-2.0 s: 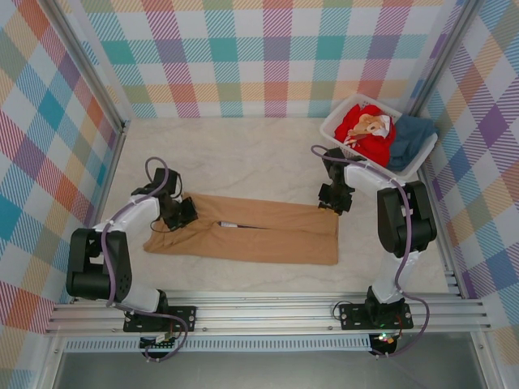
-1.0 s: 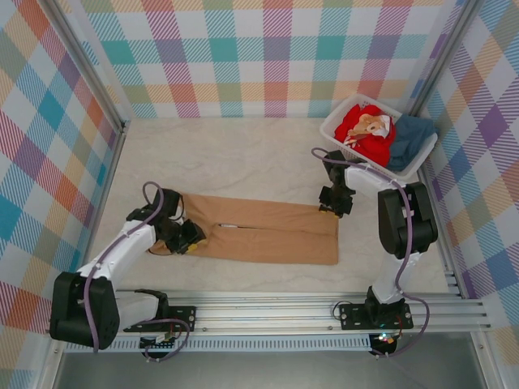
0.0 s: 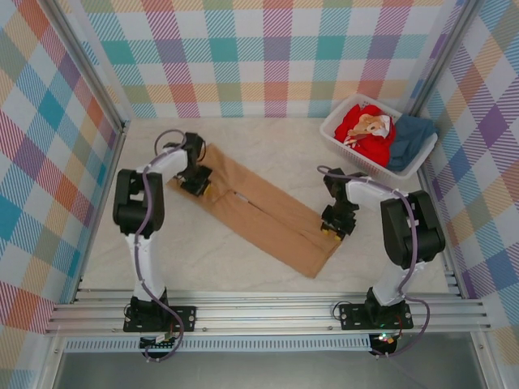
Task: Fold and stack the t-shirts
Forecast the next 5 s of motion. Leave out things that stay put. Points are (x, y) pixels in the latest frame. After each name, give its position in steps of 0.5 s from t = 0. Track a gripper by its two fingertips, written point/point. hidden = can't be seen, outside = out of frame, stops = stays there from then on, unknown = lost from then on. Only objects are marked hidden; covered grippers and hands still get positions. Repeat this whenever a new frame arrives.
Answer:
tan t-shirt: (258, 211) (264, 203) (263, 201) (261, 200) (260, 200) (260, 200) (260, 200) (260, 200) (260, 200) (260, 201) (259, 207)
robot's left gripper: (205, 192)/(206, 191) (247, 153)/(247, 152) (235, 149)/(242, 143) (216, 228)/(226, 221) (225, 271)/(234, 261) (231, 275)/(235, 271) (239, 265)/(239, 265) (238, 266)/(238, 265) (238, 264)/(238, 264) (236, 265)/(237, 265) (234, 277)/(234, 277)
robot's right gripper: (328, 234)/(335, 238) (289, 259)/(294, 264) (275, 243)/(286, 252) (296, 251)/(309, 257) (293, 265)/(307, 271) (292, 264)/(305, 270) (294, 266)/(305, 271) (287, 266)/(298, 272) (287, 267)/(297, 272) (290, 263)/(291, 264) (290, 276)/(290, 276)

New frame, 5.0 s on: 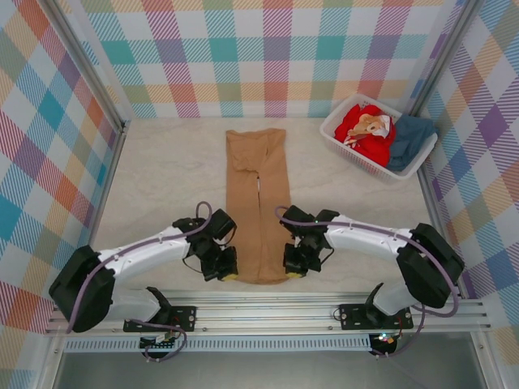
tan t-shirt: (259, 207) (257, 203) (258, 195) (258, 188) (258, 187) (258, 186) (258, 186) (257, 187) (256, 199) (260, 211) (263, 224)
robot's left gripper: (234, 277)/(234, 277) (230, 262)/(230, 262) (230, 210)/(231, 210) (231, 187)/(231, 187) (218, 196)/(227, 189) (224, 232)/(234, 223) (232, 228)/(233, 228) (231, 229)/(231, 229) (231, 242)/(231, 242) (231, 266)/(231, 266) (238, 227)/(238, 227)
robot's right gripper: (290, 275)/(290, 275) (287, 261)/(287, 261) (281, 208)/(281, 208) (282, 185)/(282, 185) (281, 177)/(293, 183) (289, 219)/(300, 227) (283, 222)/(294, 230) (285, 224)/(289, 227) (287, 234)/(287, 234) (296, 266)/(296, 266) (297, 229)/(297, 229)

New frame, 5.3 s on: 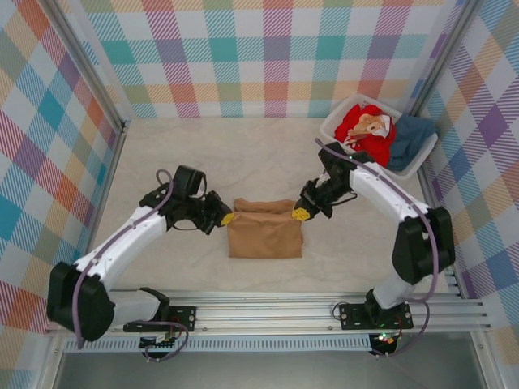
tan t-shirt: (265, 230) (266, 217) (266, 216) (266, 216) (266, 216) (263, 213) (223, 193) (175, 161) (161, 145) stops
robot's left gripper: (231, 216)/(231, 216) (236, 190)/(243, 180) (243, 215)/(251, 207) (252, 237)/(263, 222) (264, 250)/(273, 230) (262, 248)/(266, 238) (230, 214)/(230, 211) (166, 173)/(167, 168) (157, 164)/(159, 158) (158, 165)/(161, 154) (162, 173)/(164, 164)
robot's right gripper: (295, 216)/(295, 216) (294, 188)/(303, 197) (293, 212)/(301, 217) (297, 212)/(307, 219) (294, 217)/(302, 223) (290, 208)/(299, 214) (306, 198)/(317, 205) (314, 210)/(326, 217) stops

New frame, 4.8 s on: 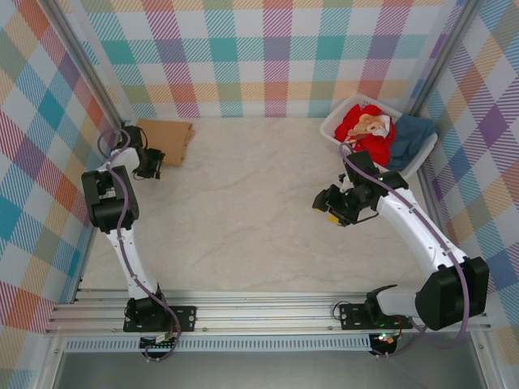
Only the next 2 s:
robot's left gripper: (161, 173)/(164, 162) (163, 180)/(165, 170) (123, 189)/(134, 160) (132, 227)/(161, 214) (156, 203)/(184, 197)
robot's right gripper: (316, 209)/(328, 217) (317, 208)/(331, 218) (344, 184)/(373, 200) (353, 209)/(383, 214) (347, 193)/(375, 196)

